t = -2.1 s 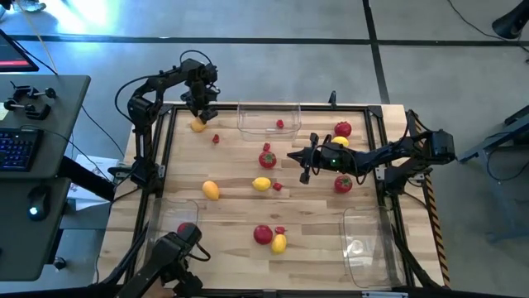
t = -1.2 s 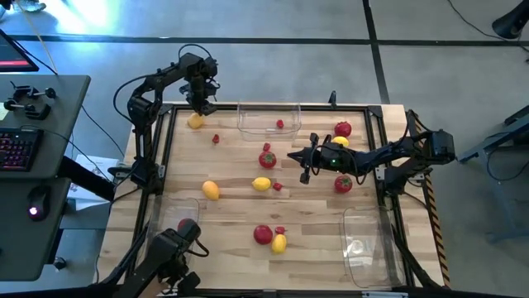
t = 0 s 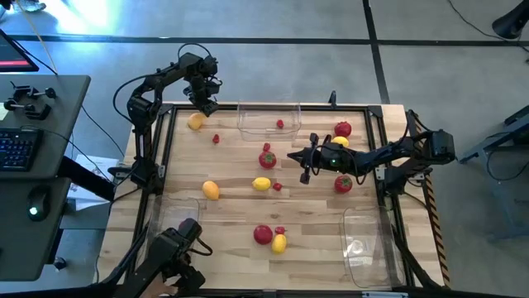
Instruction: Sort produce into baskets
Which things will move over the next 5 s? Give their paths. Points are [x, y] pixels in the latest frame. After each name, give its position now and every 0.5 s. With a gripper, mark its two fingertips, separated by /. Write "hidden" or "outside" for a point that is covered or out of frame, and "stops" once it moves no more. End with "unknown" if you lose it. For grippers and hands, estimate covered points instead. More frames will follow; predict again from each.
orange-yellow mango: [196, 121] [196, 121] [196, 121] [196, 121] [196, 121] [196, 121] [196, 122] [197, 127] [197, 130] stops
robot's left gripper: [201, 113]/[207, 118] [202, 113]/[207, 118] [202, 113]/[207, 118] [200, 106]/[206, 111] [198, 111]/[204, 117] [193, 113]/[202, 120] [192, 113]/[201, 120] [190, 116]/[199, 122] [196, 115]/[203, 123] [198, 118]/[201, 130] [197, 121]/[201, 131]

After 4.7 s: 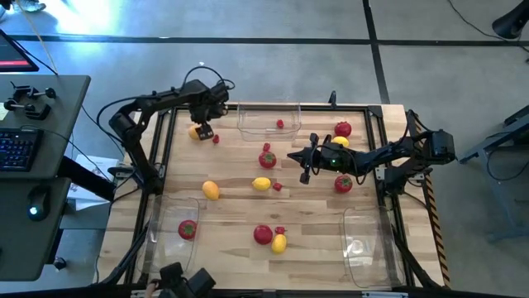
orange-yellow mango: [196, 132] [196, 132] [196, 132] [195, 133] [194, 135] [193, 138] [219, 133] [248, 132] [264, 154] [270, 166] [276, 169]
robot's left gripper: [198, 120]/[201, 132] [198, 120]/[202, 131] [196, 121]/[201, 132] [196, 124]/[202, 134] [194, 129]/[200, 139] [193, 133]/[197, 140] [205, 126]/[210, 133] [249, 127]/[251, 135] [263, 149]/[262, 159] [272, 163]/[270, 175] [272, 163]/[270, 174]
robot's right gripper: [288, 156]/[288, 156] [288, 156]/[288, 156] [288, 156]/[288, 156] [288, 156]/[288, 156] [288, 156]/[288, 156] [288, 156]/[288, 156] [287, 156]/[287, 156] [284, 160]/[285, 158] [270, 170]/[274, 156] [269, 179]/[272, 163] [271, 177]/[274, 166]

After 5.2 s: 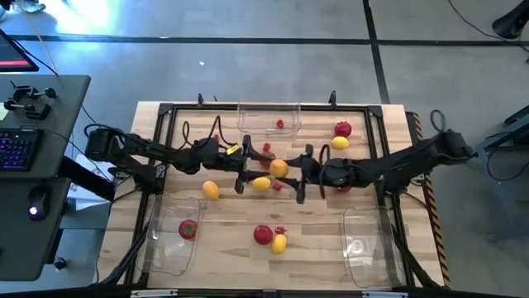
orange-yellow mango: [279, 168] [306, 182] [335, 208] [356, 218] hidden hidden [365, 219] stops
robot's left gripper: [272, 161]/[271, 173] [269, 160]/[267, 176] [269, 160]/[267, 176] [269, 161]/[267, 177] [269, 161]/[267, 177] [268, 161]/[267, 177] [268, 162]/[266, 177] [267, 160]/[266, 174] [265, 165]/[264, 169] [264, 170]/[264, 170] [263, 164]/[263, 164]
robot's right gripper: [277, 176]/[280, 164] [305, 190]/[307, 180] [339, 219]/[342, 212] [365, 226]/[372, 218] [368, 223]/[372, 213] [366, 226]/[371, 212] [366, 228]/[371, 213] [350, 206]/[352, 201] [303, 186]/[303, 186] [291, 192]/[292, 188] [278, 191]/[282, 180]

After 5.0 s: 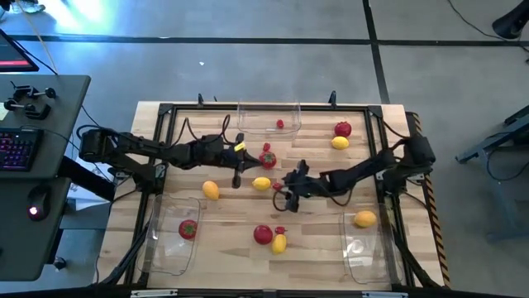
small red strawberry: [278, 186] [277, 184] [277, 183] [276, 180] hidden [279, 121] hidden hidden hidden hidden [288, 119]
robot's right gripper: [278, 191]/[282, 180] [277, 190]/[279, 183] [278, 188]/[280, 182] [277, 184]/[279, 181] [274, 165]/[274, 165] [282, 115]/[282, 115] [284, 112]/[284, 112] [286, 116]/[287, 115] [287, 114]/[287, 113] [283, 127]/[283, 127] [288, 153]/[288, 153]

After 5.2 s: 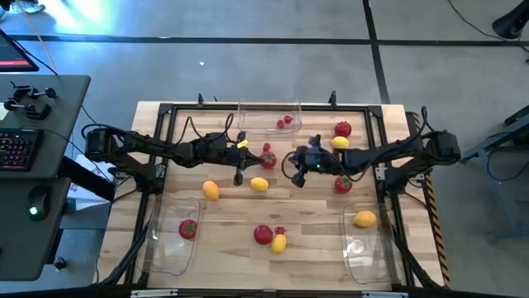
robot's left gripper: [264, 162]/[264, 162] [264, 160]/[264, 160] [264, 162]/[264, 162] [264, 162]/[264, 162] [263, 162]/[263, 162] [258, 160]/[258, 160] [252, 159]/[252, 167] [249, 153]/[251, 166] [252, 157]/[255, 171] [255, 155]/[259, 172] [258, 155]/[262, 171]
robot's right gripper: [288, 159]/[288, 159] [281, 171]/[284, 164] [266, 167]/[274, 153] [263, 164]/[271, 151] [262, 163]/[268, 152] [265, 158]/[270, 148] [265, 160]/[270, 150] [264, 158]/[266, 151] [263, 159]/[264, 152] [262, 163]/[264, 156] [263, 163]/[265, 156]

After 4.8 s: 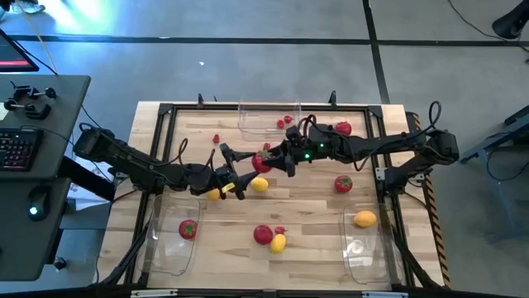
red tomato: [262, 161] [263, 163] [263, 164] [251, 162] [242, 168] [233, 173] [224, 179] [201, 204] [170, 214] [176, 219] hidden
robot's left gripper: [257, 154]/[262, 170] [258, 158]/[261, 171] [257, 158]/[259, 171] [247, 157]/[248, 170] [233, 161]/[233, 174] [225, 162]/[225, 176] [220, 170]/[218, 184] [197, 195]/[195, 207] [164, 206]/[165, 216] [169, 211]/[170, 221] [165, 212]/[166, 225]
robot's right gripper: [263, 163]/[264, 155] [263, 163]/[266, 153] [273, 159]/[276, 147] [280, 150]/[282, 146] [268, 147]/[268, 147] [265, 152]/[266, 152] [273, 152]/[273, 152] [277, 149]/[277, 149] stops

